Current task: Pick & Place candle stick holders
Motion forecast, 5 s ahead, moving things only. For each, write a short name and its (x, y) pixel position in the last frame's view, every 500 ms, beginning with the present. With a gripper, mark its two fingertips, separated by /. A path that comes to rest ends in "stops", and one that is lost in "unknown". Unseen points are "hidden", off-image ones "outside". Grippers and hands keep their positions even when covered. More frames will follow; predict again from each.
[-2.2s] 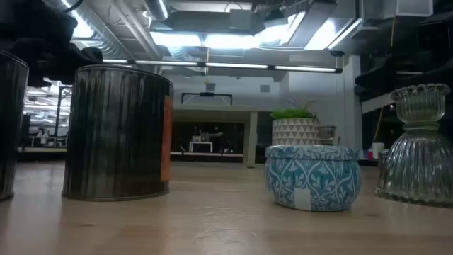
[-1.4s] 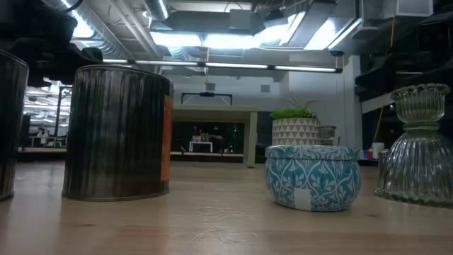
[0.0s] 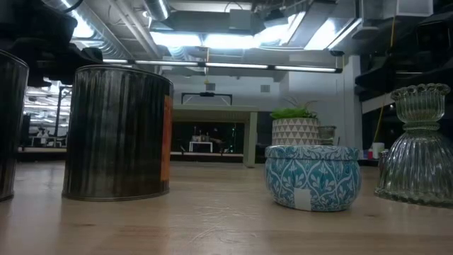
ribbed glass candlestick holder: (326, 148) (326, 148) (326, 148) (326, 148) (326, 148) (326, 148) (326, 148) (326, 148) (325, 147) (314, 127) (277, 79)
robot's right gripper: (406, 74)/(355, 74) (407, 69)/(355, 77) (417, 45)/(365, 84) (400, 52)/(356, 78) (347, 93)/(328, 91) (333, 118)/(322, 111) (334, 123)/(326, 117) (327, 131)/(322, 125) (325, 128)/(324, 126) (313, 102)/(313, 102) (284, 47)/(285, 47)

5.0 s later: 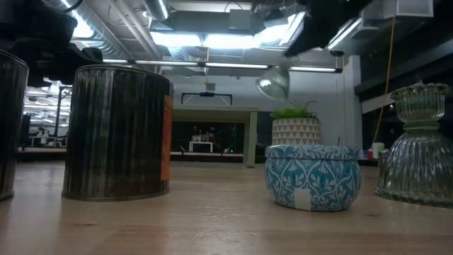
ribbed glass candlestick holder: (277, 79) (244, 42) (231, 50) (233, 76) (237, 92) (241, 96) (239, 97) (237, 97) (239, 98) (245, 98) (245, 98)
robot's right gripper: (284, 47)/(285, 47) (254, 11)/(254, 12) (235, 21)/(235, 21) (235, 57)/(236, 57) (243, 71)/(243, 70) (243, 79)/(243, 79) stops

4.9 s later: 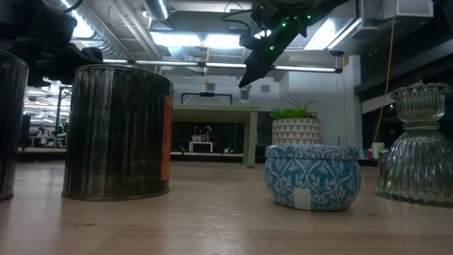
ribbed glass candlestick holder: (245, 98) (248, 98) (246, 98) (238, 96) (235, 96) (236, 98) stops
robot's right gripper: (239, 81)/(241, 79) (246, 84)/(247, 82) (243, 82)/(243, 81) (236, 78)/(236, 78) (234, 77)/(234, 76) (234, 82)/(234, 81) (235, 82)/(235, 81) (237, 69)/(238, 67) (258, 19)/(258, 22) outside outside

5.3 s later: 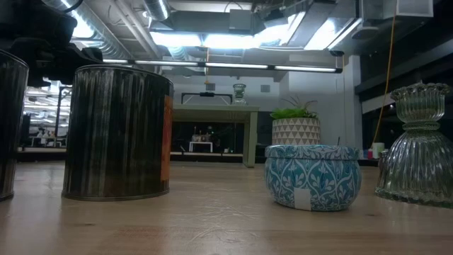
ribbed glass candlestick holder: (421, 146) (421, 146) (423, 146) (429, 147) (437, 148) (444, 149) (447, 158) (449, 167) (451, 176) stops
robot's right gripper: outside outside/(426, 12) outside/(428, 81) outside/(429, 98) outside/(438, 98) outside/(442, 47) (432, 26)/(429, 28) outside/(452, 16) outside/(444, 56) outside/(438, 13) outside/(448, 4)

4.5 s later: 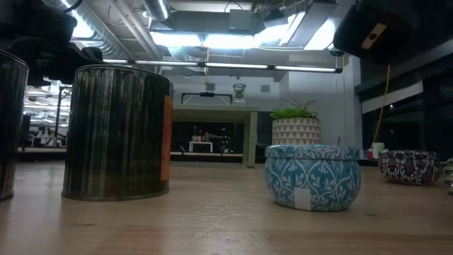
robot's left gripper: (120, 72)/(120, 72) (120, 72)/(120, 72) (112, 40)/(112, 40) (110, 32)/(109, 31) (128, 14)/(118, 3) outside outside outside outside outside outside
robot's right gripper: outside/(438, 13) outside/(448, 4) outside outside outside outside outside outside outside outside outside

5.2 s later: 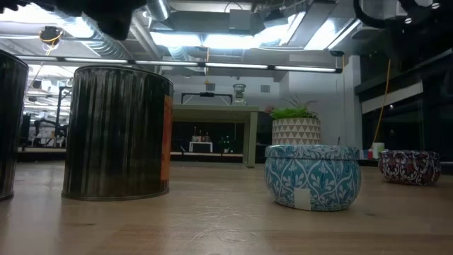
ribbed glass candlestick holder: hidden hidden hidden hidden (445, 168) (438, 155) (412, 145) (367, 111) (321, 92) (247, 65) (219, 45)
robot's left gripper: outside (115, 22)/(113, 19) (110, 68)/(109, 67) (108, 69)/(106, 67) (107, 69)/(106, 68) (108, 69)/(106, 68) (108, 69)/(106, 68) (108, 69)/(106, 68) (106, 71)/(104, 69) stops
robot's right gripper: outside outside outside outside (431, 160)/(422, 163) (405, 145)/(397, 150) (372, 133)/(366, 139) (321, 95)/(318, 104) (286, 71)/(286, 81) (218, 37)/(223, 46) (203, 20)/(210, 26)

